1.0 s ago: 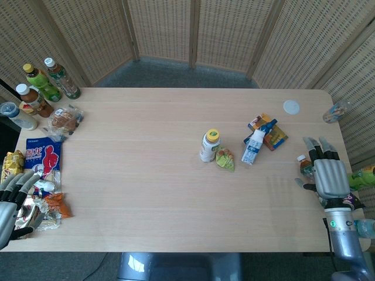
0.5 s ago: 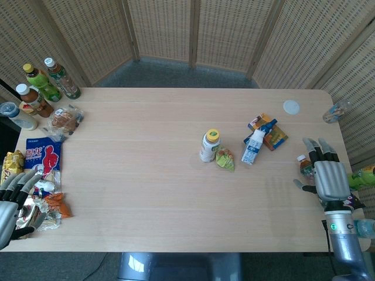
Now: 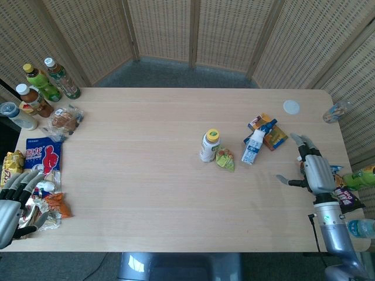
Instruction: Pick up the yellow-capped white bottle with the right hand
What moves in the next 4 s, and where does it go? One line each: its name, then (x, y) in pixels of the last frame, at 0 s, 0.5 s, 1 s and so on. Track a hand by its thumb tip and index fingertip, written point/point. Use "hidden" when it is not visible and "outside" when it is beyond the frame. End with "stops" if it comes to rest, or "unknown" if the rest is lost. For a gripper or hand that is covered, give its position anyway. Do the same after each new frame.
yellow-capped white bottle: (209, 146) (209, 146) (209, 146) (209, 146) (208, 147) (213, 148) (224, 144) (231, 129) (233, 114)
left robot hand: (49, 212)/(45, 174) (43, 214)/(38, 176) (37, 215)/(32, 176) (34, 216)/(28, 177) (32, 217)/(26, 178) (32, 217)/(25, 178) (36, 216)/(30, 177) (41, 216)/(35, 177) (40, 218)/(33, 179)
right robot hand: (277, 176)/(291, 133) (236, 161)/(244, 121) (214, 158)/(221, 119) (206, 157)/(213, 122) (199, 156)/(205, 127) (203, 152)/(208, 134) (214, 149)/(220, 133) (220, 136)/(225, 118) (220, 122)/(226, 102)

